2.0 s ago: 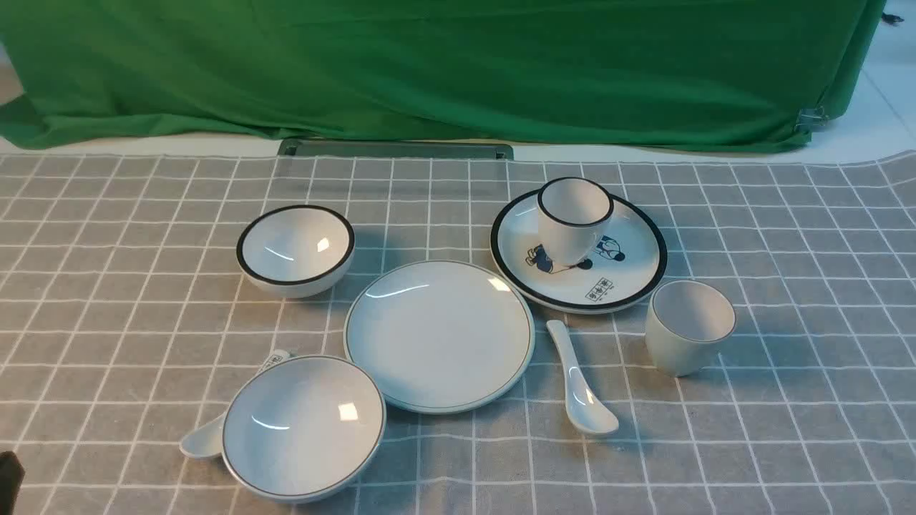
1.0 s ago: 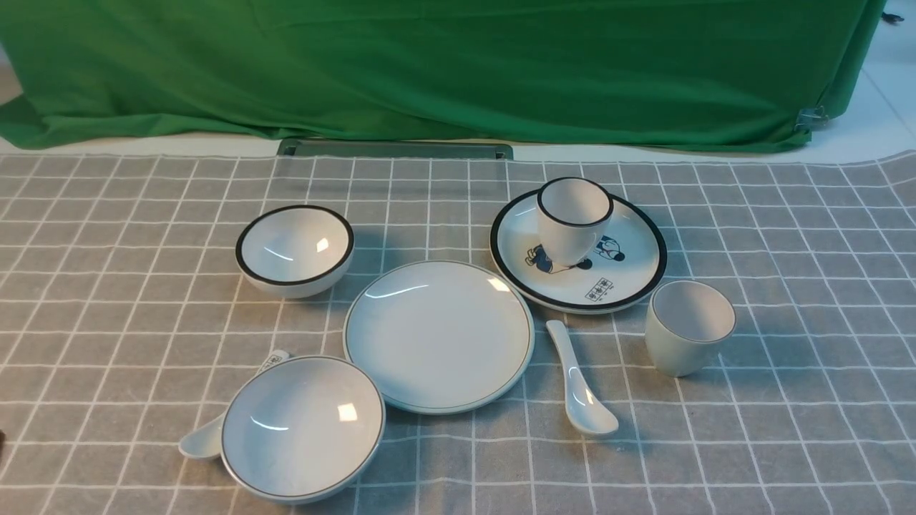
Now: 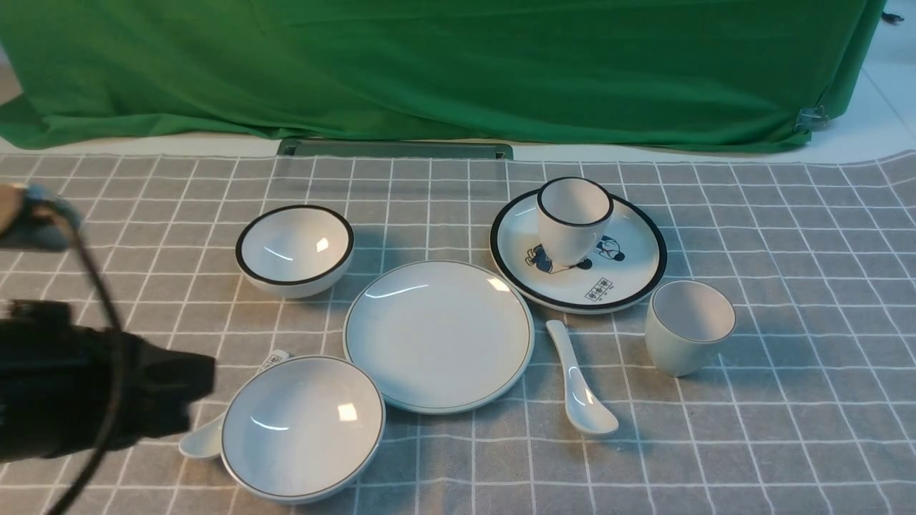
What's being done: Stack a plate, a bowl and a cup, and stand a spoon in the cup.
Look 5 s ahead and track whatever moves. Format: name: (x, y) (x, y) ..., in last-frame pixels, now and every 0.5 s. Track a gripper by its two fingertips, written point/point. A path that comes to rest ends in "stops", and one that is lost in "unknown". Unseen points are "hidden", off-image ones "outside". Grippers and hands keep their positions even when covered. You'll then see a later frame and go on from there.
white bowl with thin rim line: (303, 428) (303, 428) (303, 428) (303, 428) (299, 419) (350, 364) (424, 297) (434, 303) (443, 308) stops
robot's left gripper: (204, 375)/(206, 376) (348, 464)/(350, 466) (337, 477)/(339, 479) (330, 461)/(359, 501) (342, 471)/(348, 482) (431, 327)/(433, 329) (464, 340)/(465, 342) (465, 350)/(479, 375) (461, 220)/(488, 245) (247, 299)/(247, 299) (140, 405)/(141, 406)
robot's right gripper: outside outside outside (823, 404)/(842, 390) (816, 407)/(835, 392) (815, 406)/(835, 390) (815, 409)/(836, 392) (819, 407)/(841, 388) (742, 345)/(783, 314) (648, 312)/(686, 288) (650, 343)/(660, 337)

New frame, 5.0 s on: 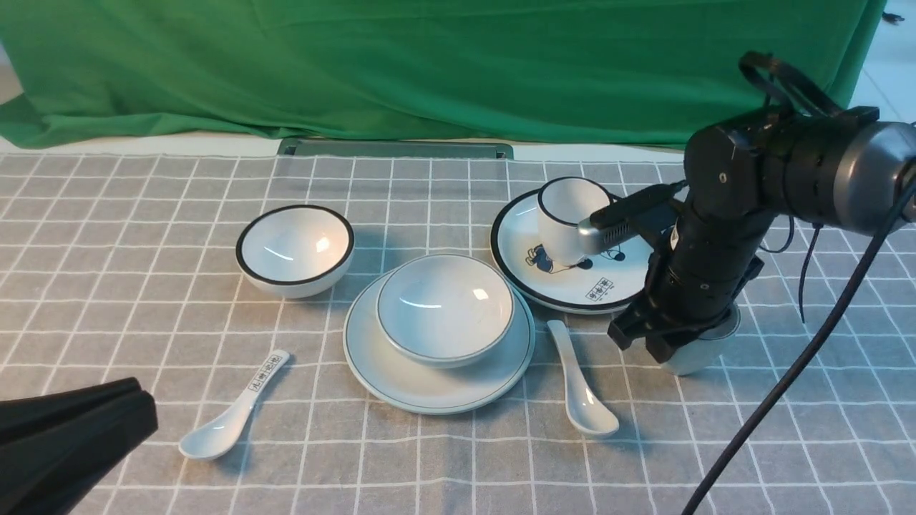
plain white cup: (694, 328) (551, 229) (499, 261) (455, 287) (445, 293) stops
plain white ceramic spoon: (580, 383) (580, 383) (580, 383) (580, 383) (580, 383) (580, 383) (580, 383) (580, 383) (601, 382) (541, 292) (481, 239)
robot's left gripper: (140, 405)/(141, 406) (140, 407)/(141, 408) (147, 431)/(148, 432) (147, 431)/(148, 432) (149, 437)/(150, 438) stops
robot's right gripper: (650, 343)/(660, 337) (493, 234)/(500, 228) (421, 290)/(427, 285) (412, 304)/(418, 299) (394, 316)/(433, 284) (492, 157)/(510, 144) (539, 325)/(572, 315) (543, 342)/(575, 333) (556, 348)/(570, 343) (496, 225)/(513, 217) (446, 176)/(464, 170)

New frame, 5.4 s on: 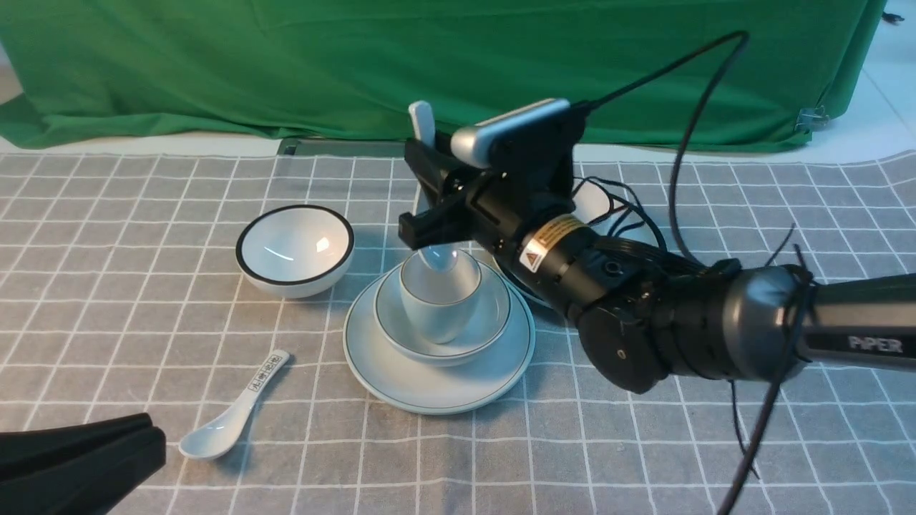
plain white ceramic spoon: (432, 197) (436, 224) (439, 250) stops
robot's left gripper: (149, 439)/(150, 441) (152, 453)/(153, 455) (152, 454)/(154, 456) (124, 402)/(126, 404) (129, 469)/(131, 471) outside outside outside outside (107, 452)/(109, 453) (42, 469)/(44, 469)
robot's right gripper: (411, 138)/(428, 131) (415, 188)/(431, 181) (418, 185)/(447, 173) (624, 291)/(639, 282) (768, 401)/(771, 399) (805, 380)/(812, 377) outside outside outside outside outside

